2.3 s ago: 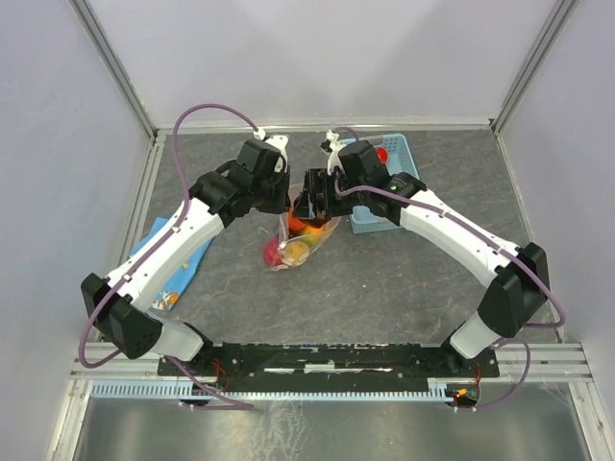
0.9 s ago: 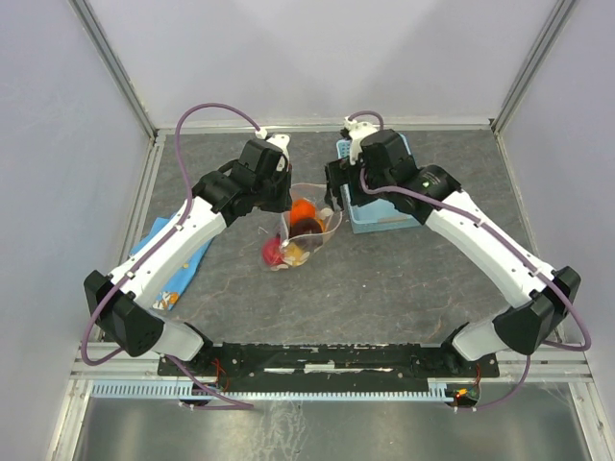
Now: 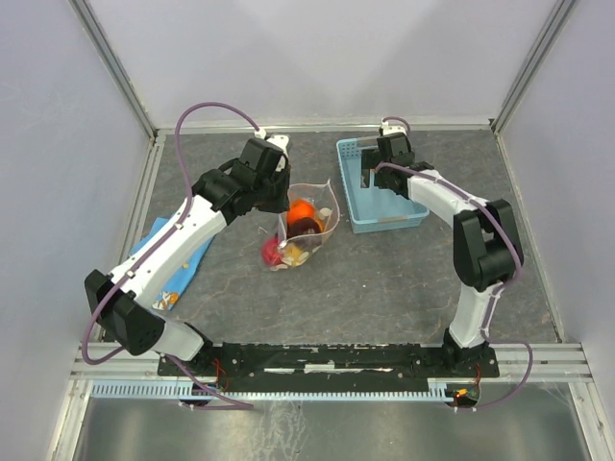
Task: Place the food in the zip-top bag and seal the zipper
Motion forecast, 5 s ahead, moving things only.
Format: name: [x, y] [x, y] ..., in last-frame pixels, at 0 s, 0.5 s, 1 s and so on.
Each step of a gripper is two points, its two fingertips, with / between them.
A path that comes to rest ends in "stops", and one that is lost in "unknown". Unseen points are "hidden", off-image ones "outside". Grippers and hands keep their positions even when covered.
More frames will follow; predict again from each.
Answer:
clear zip-top bag with white dots: [303, 225] [298, 226] [297, 226] [298, 226] [299, 227] [299, 227] [300, 228] [301, 231] [306, 236] [307, 241] [303, 233]
red and yellow pear-like fruit: hidden [376, 162] [376, 164] [378, 168] [380, 172] [367, 181] [331, 205] [311, 216] [300, 221] [289, 233] [283, 241]
dark purple round fruit: [305, 230] [300, 231] [300, 231] [300, 232] [301, 233] [302, 234] [302, 235] [306, 238] [317, 238] [322, 237] [313, 236]
red apple: [274, 251] [268, 250] [268, 250] [268, 250] [269, 250] [269, 251] [269, 251] [271, 251] [279, 256] [283, 260] [277, 258]
yellow round fruit: [294, 253] [286, 254] [286, 254] [286, 254] [287, 254] [287, 255] [287, 255] [292, 256] [302, 256] [307, 257] [300, 258]
robot's left gripper: [288, 204]/[288, 204] [282, 204]/[282, 204] [282, 204]/[282, 204] [283, 204]/[283, 204] [285, 204]/[285, 204] [290, 206]/[290, 206] [290, 206]/[290, 206] [295, 208]/[295, 208] [302, 206]/[302, 206] [298, 205]/[298, 205] [293, 207]/[293, 207]
robot's right gripper: [368, 180]/[398, 179] [363, 165]/[390, 168] [365, 163]/[387, 167] [371, 173]/[387, 176] [372, 170]/[389, 172] [359, 186]/[376, 186] [317, 215]/[332, 213] [301, 226]/[317, 227] [293, 213]/[310, 218] [290, 213]/[312, 219] [309, 205]/[332, 204]

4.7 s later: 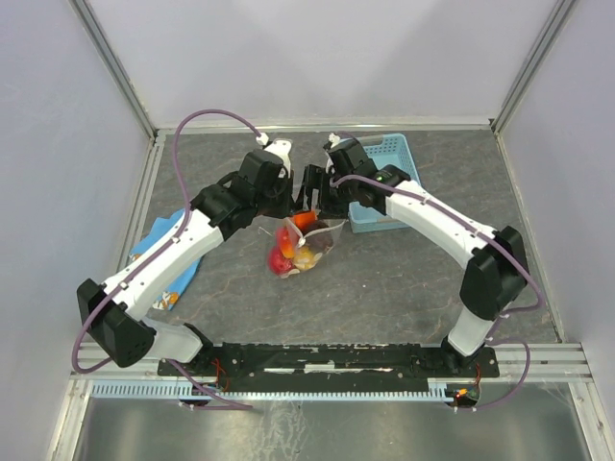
clear zip-top bag with white dots: [305, 241] [303, 230] [303, 230] [310, 224] [326, 217] [334, 214] [337, 214] [338, 213] [338, 215] [337, 221] [336, 225]
red and yellow pear-like fruit: [285, 242] [282, 240] [282, 240] [287, 238] [306, 229] [315, 226] [318, 224] [320, 223] [320, 222] [319, 225] [319, 228]
dark purple round fruit: [318, 236] [311, 235] [310, 236] [316, 230] [332, 223] [339, 222] stops
orange fruit: [305, 223] [302, 217] [301, 217] [305, 212] [326, 206] [337, 205] [340, 205] [341, 205] [342, 205] [346, 208] [349, 212]
red apple: [281, 260] [276, 257] [275, 257] [283, 256] [300, 249] [310, 247] [314, 249] [315, 250] [313, 249] [311, 252] [310, 254]
yellow round fruit: [304, 258] [299, 258] [298, 258] [305, 254] [322, 248] [330, 245] [332, 246] [333, 247] [332, 246] [330, 248] [329, 252]
green and orange mango: hidden hidden hidden hidden [343, 220] [347, 219] [350, 220] [351, 221] [350, 224] [353, 232] [355, 238]
robot's left gripper: [295, 205]/[295, 205] [292, 207]/[292, 207] [291, 209]/[291, 209] [294, 206]/[297, 207] [284, 217]/[299, 224] [289, 237]/[303, 250] [297, 226]/[309, 237] [308, 227]/[314, 233] [316, 227]/[317, 229] [306, 229]/[306, 229] [301, 237]/[301, 237]
robot's right gripper: [292, 212]/[316, 217] [319, 194]/[340, 192] [320, 195]/[332, 192] [335, 190]/[335, 190] [362, 180]/[362, 180] [367, 179]/[367, 179] [366, 182]/[366, 182] [365, 184]/[365, 184] [365, 184]/[365, 184] [382, 184]/[382, 184] [375, 179]/[390, 180]

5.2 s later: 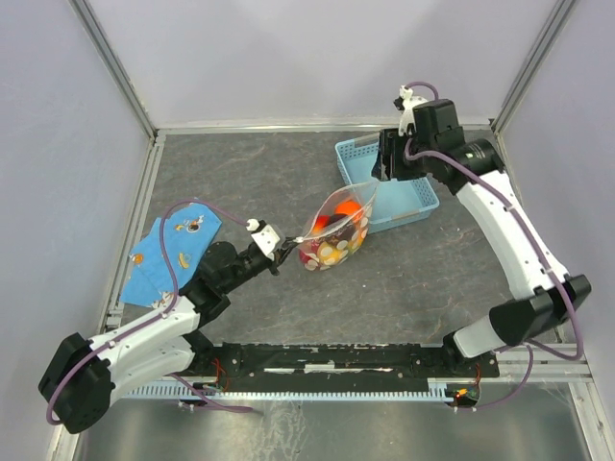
clear zip-top bag with white dots: [336, 226] [332, 229] [328, 236] [327, 237] [327, 236] [327, 236] [326, 236] [325, 240] [325, 241] [323, 240] [318, 241]
red and yellow pear-like fruit: [319, 228] [317, 230] [314, 231] [310, 230] [310, 229] [310, 229] [310, 229] [309, 231] [309, 231] [307, 231] [302, 231]
dark purple round fruit: [339, 227] [338, 230] [334, 234] [332, 234] [332, 233] [331, 233] [331, 233] [331, 236] [330, 237] [329, 236] [324, 235]
orange fruit: [349, 212] [348, 216] [348, 224] [348, 224] [349, 222] [349, 222] [348, 222] [347, 222] [347, 223] [347, 224] [343, 229]
red apple: [310, 255] [307, 255] [303, 256] [301, 255] [299, 252] [299, 252] [298, 252] [299, 256] [299, 257] [297, 256] [292, 254]
yellow round fruit: [329, 254] [324, 254] [321, 254] [319, 253] [316, 251] [316, 251] [315, 251] [317, 254] [317, 255] [314, 255] [307, 254]
green and orange mango: [355, 239] [352, 241] [348, 243] [346, 244] [345, 244] [345, 244] [344, 244] [345, 246] [345, 247] [343, 246] [338, 247]
robot's left gripper: [300, 238]/[300, 238] [300, 234]/[300, 234] [298, 233]/[298, 233] [296, 231]/[296, 231] [294, 229]/[294, 229] [289, 219]/[296, 226] [298, 226]/[298, 226] [299, 231]/[299, 231] [298, 230]/[298, 230] [296, 230]/[296, 230] [286, 226]/[286, 226]
robot's right gripper: [372, 172]/[392, 170] [340, 212]/[350, 179] [309, 231]/[305, 196] [306, 236]/[301, 217] [304, 223]/[304, 223] [304, 224]/[304, 224] [304, 224]/[304, 224] [295, 231]/[293, 220] [291, 232]/[289, 224] [295, 229]/[295, 228] [307, 222]/[307, 221]

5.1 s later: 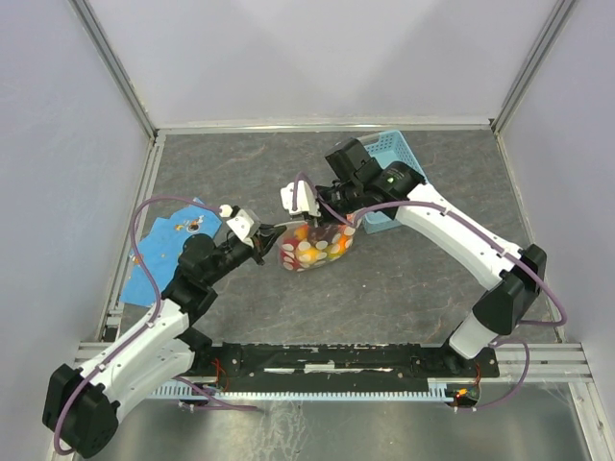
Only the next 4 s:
clear zip-top bag with white dots: [317, 241] [312, 240] [309, 237] [306, 234] [303, 225] [298, 248] [296, 258] [298, 266] [298, 312]
red and yellow pear-like fruit: [301, 231] [291, 237] [286, 237] [283, 235] [280, 226] [272, 250] [281, 250] [284, 255] [282, 296]
dark purple round fruit: [323, 235] [313, 235] [308, 233] [305, 231] [303, 219] [294, 245] [292, 258] [294, 268] [295, 321]
orange fruit: [342, 230] [337, 234] [333, 233] [331, 229] [328, 218] [320, 241] [318, 246] [319, 255] [319, 292]
red apple: [291, 254] [282, 254] [279, 253] [277, 251] [273, 240] [266, 256] [266, 259] [267, 262] [266, 279]
yellow round fruit: [307, 254] [298, 255] [293, 253] [291, 250] [289, 241] [279, 264] [277, 272] [278, 278] [278, 306]
green and orange mango: [337, 247] [330, 257] [327, 256] [323, 252] [320, 242] [310, 265] [309, 271] [316, 275] [318, 272]
robot's left gripper: [285, 225]/[285, 225] [270, 218]/[270, 218] [260, 216]/[260, 216] [258, 215]/[258, 215] [257, 208]/[257, 208] [251, 223]/[255, 225] [201, 222]/[230, 228] [155, 243]/[184, 234] [165, 255]/[192, 243]
robot's right gripper: [309, 220]/[309, 220] [333, 215]/[333, 214] [355, 210]/[355, 209] [361, 203]/[362, 202] [355, 194]/[355, 193] [352, 231]/[352, 229] [371, 235]/[394, 204] [446, 229]/[487, 229] [462, 245]/[502, 252]

